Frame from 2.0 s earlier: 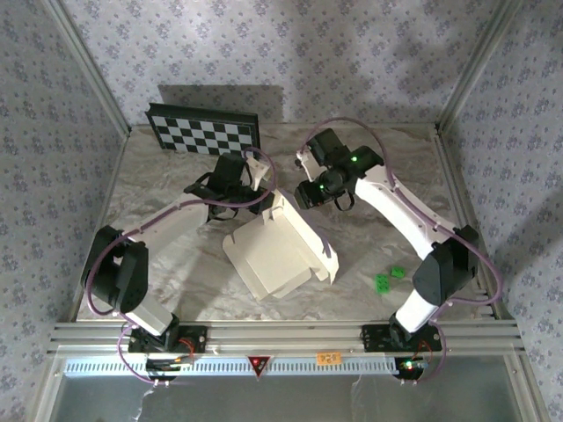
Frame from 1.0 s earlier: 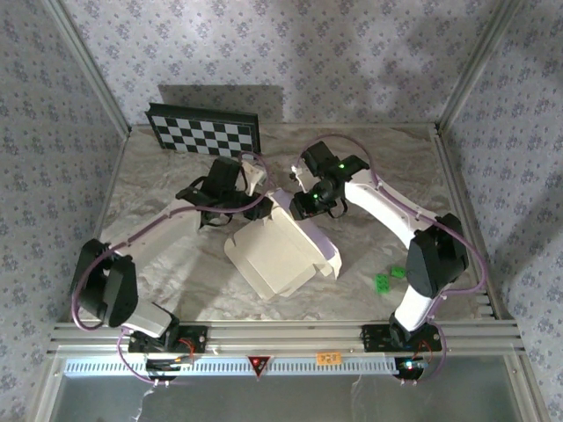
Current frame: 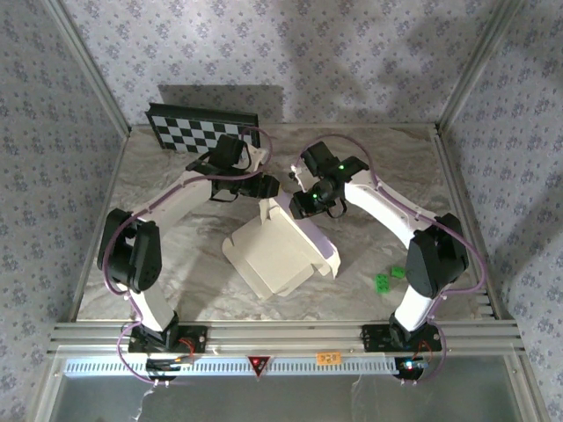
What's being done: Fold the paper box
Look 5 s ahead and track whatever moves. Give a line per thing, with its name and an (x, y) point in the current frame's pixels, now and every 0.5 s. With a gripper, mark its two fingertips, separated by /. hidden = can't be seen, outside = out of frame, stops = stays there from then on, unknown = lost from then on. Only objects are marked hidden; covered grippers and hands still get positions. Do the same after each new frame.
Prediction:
robot's left gripper: (269, 189)/(279, 190) (271, 192)/(276, 192) (271, 192)/(274, 192) (272, 194)/(273, 194) (272, 194)/(274, 194) (272, 194)/(274, 194) (267, 196)/(271, 196) (251, 198)/(258, 199) (258, 205)/(265, 210) (268, 207)/(273, 213) (272, 207)/(273, 207)

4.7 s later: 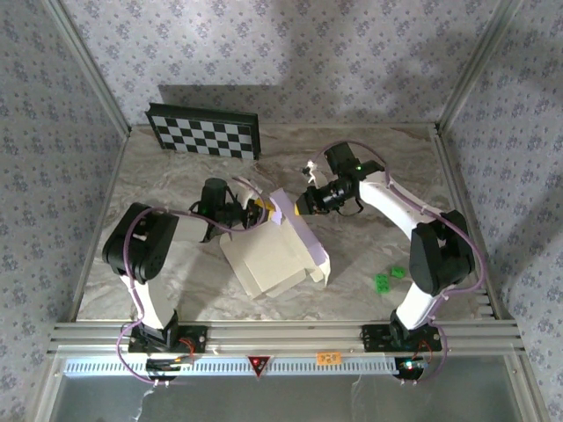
robot's left gripper: (271, 207)/(274, 210) (273, 205)/(273, 206) (276, 198)/(282, 204) (279, 199)/(280, 200) (271, 204)/(272, 205) (269, 202)/(275, 206) (272, 200)/(274, 201) (265, 198)/(271, 201) (265, 201)/(267, 202) (232, 204)/(234, 204) (225, 215)/(241, 215)
robot's right gripper: (296, 213)/(299, 213) (297, 212)/(300, 212) (297, 212)/(299, 212) (298, 211)/(300, 211) (297, 210)/(299, 210) (295, 212)/(297, 212) (295, 208)/(297, 208) (292, 212)/(298, 211) (291, 210)/(298, 210) (311, 190)/(327, 189) (314, 193)/(331, 193)

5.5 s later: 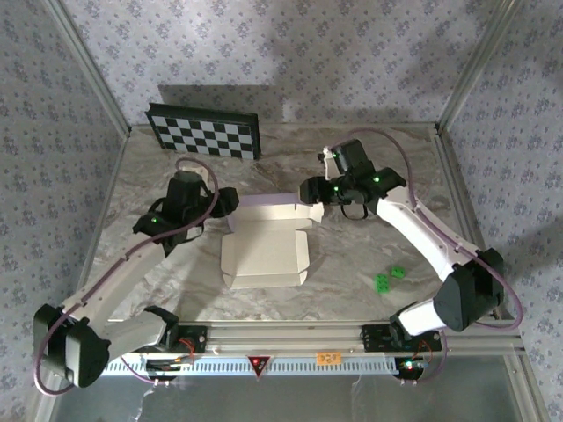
purple and cream paper box: (268, 240) (268, 240) (268, 240) (268, 239) (271, 238) (279, 239) (287, 240) (292, 246) (295, 251) stops
robot's left gripper: (214, 197)/(233, 194) (224, 204)/(236, 200) (226, 205)/(236, 201) (227, 204)/(236, 201) (226, 204)/(235, 201) (213, 199)/(227, 196) (235, 202)/(248, 200) (248, 210)/(261, 208) (255, 215)/(268, 213) (263, 206)/(275, 205) (269, 209)/(279, 209)
robot's right gripper: (303, 194)/(319, 194) (289, 199)/(305, 201) (284, 201)/(297, 206) (281, 199)/(287, 205) (280, 192)/(282, 195) (276, 193)/(277, 194) (280, 196)/(280, 196) (272, 203)/(279, 207) (284, 200)/(296, 204) (304, 196)/(319, 198) (314, 207)/(328, 211)

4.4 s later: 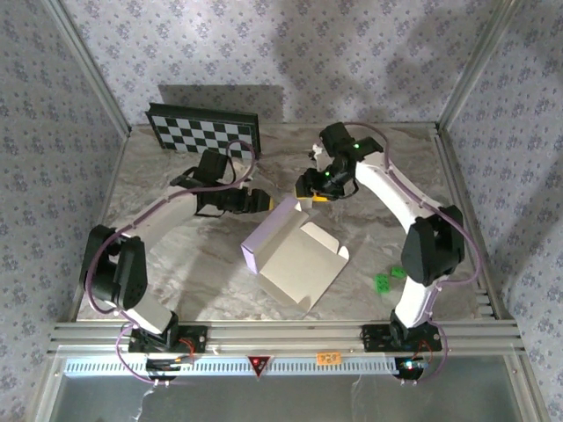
robot's right gripper: (299, 197)/(313, 199) (315, 204)/(329, 207) (307, 214)/(319, 219) (299, 215)/(309, 220) (298, 214)/(308, 219) (300, 211)/(310, 218) (300, 210)/(311, 218) (298, 205)/(306, 211) (297, 204)/(301, 207) (291, 205)/(295, 208) (285, 213)/(291, 217)

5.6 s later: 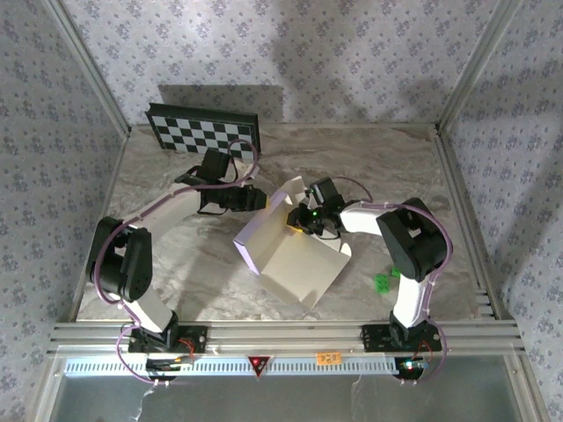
robot's left gripper: (263, 205)/(268, 205) (264, 206)/(269, 206) (270, 209)/(275, 209) (271, 210)/(276, 209) (274, 212)/(279, 212) (272, 211)/(277, 211) (269, 208)/(274, 208) stops
robot's right gripper: (288, 224)/(293, 226) (292, 228)/(293, 228) (292, 227)/(295, 228) (312, 207)/(322, 207) (314, 189)/(326, 185) (317, 205)/(328, 202) (314, 232)/(319, 232) (323, 238)/(325, 238) (324, 239)/(325, 239) (324, 239)/(325, 239) (315, 212)/(319, 212)

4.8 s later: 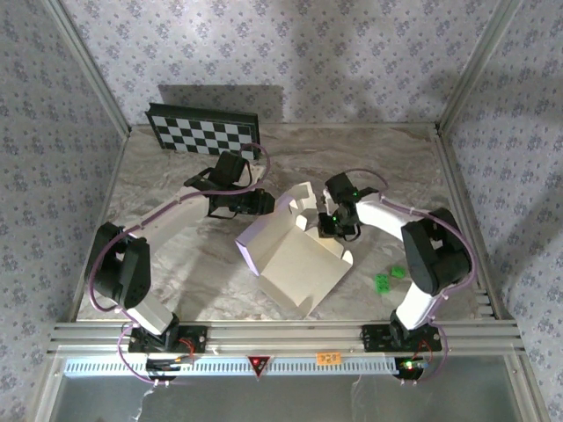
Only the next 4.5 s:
robot's left gripper: (268, 208)/(273, 208) (268, 208)/(274, 208) (270, 209)/(275, 209) (270, 209)/(276, 209) (271, 210)/(276, 211) (273, 212)/(279, 212) (270, 213)/(276, 213) (269, 213)/(274, 213) (271, 212)/(276, 213) (277, 215)/(282, 215)
robot's right gripper: (322, 235)/(325, 235) (310, 193)/(320, 191) (307, 198)/(316, 194) (312, 203)/(315, 202) (313, 211)/(314, 211) (314, 216)/(316, 216) (297, 202)/(298, 202) (296, 203)/(297, 203) (306, 210)/(307, 210) (308, 219)/(309, 219)

